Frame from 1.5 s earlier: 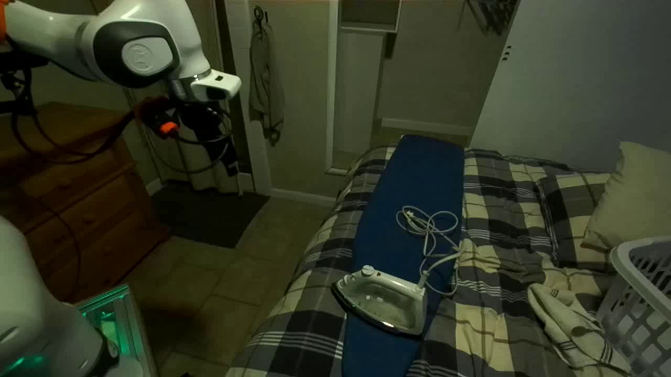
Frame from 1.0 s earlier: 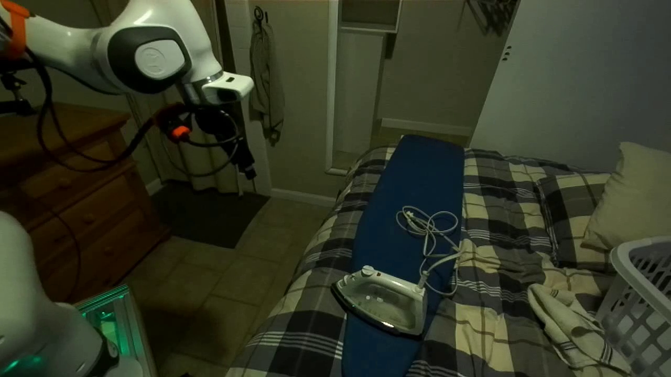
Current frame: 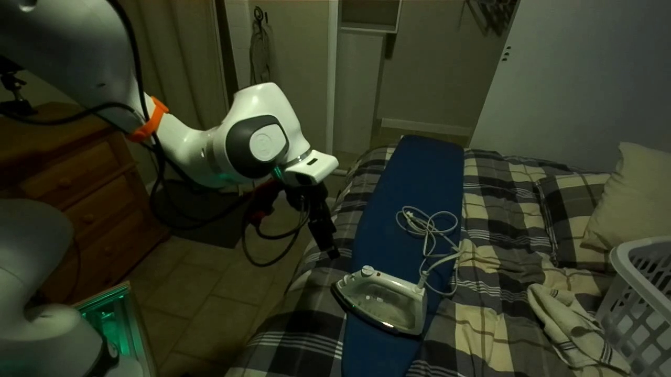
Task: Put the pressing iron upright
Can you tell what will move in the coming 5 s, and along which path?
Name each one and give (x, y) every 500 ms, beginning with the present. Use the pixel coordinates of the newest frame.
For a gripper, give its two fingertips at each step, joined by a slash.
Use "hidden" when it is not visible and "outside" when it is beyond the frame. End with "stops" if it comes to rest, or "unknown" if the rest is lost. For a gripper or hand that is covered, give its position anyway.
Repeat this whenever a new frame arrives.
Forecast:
gripper: (337, 255)/(334, 232) (343, 262)/(342, 239) (366, 276)/(363, 253) (374, 282)/(370, 258) (381, 286)/(378, 267) (383, 289)/(383, 280) (376, 294)/(376, 294) (375, 295)/(375, 295) (369, 292)/(369, 292) (372, 297)/(372, 297) (363, 296)/(363, 296)

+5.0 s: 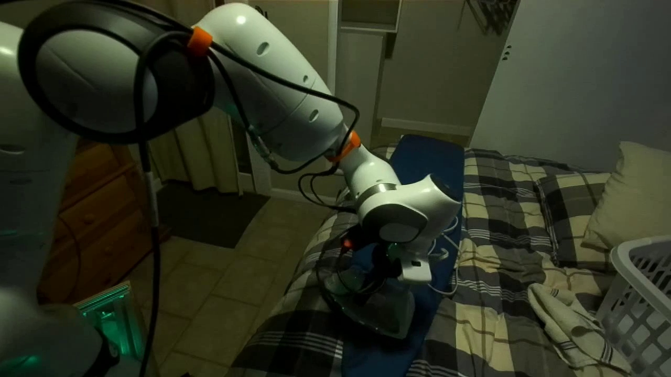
white clothes iron: (374, 299) (372, 293) (370, 286) (370, 282) (374, 282) (377, 283) (380, 281) (383, 278) (387, 281) (391, 287) hidden
gripper: (363, 296)/(363, 296) (365, 294)/(365, 294) (363, 281)/(363, 281) (360, 270)/(360, 270) (354, 266)/(354, 266) (359, 266)/(359, 266) (367, 273)/(367, 273) (377, 282)/(377, 282) (382, 287)/(382, 287) (384, 303)/(394, 298) (383, 314)/(402, 302)

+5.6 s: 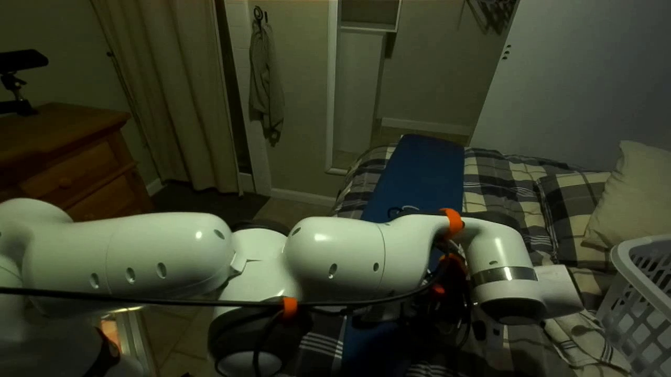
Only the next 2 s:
gripper: (398, 326)/(412, 305) (423, 328)/(429, 299) (445, 310)/(440, 279) (451, 285)/(439, 259) (432, 261)/(420, 239)

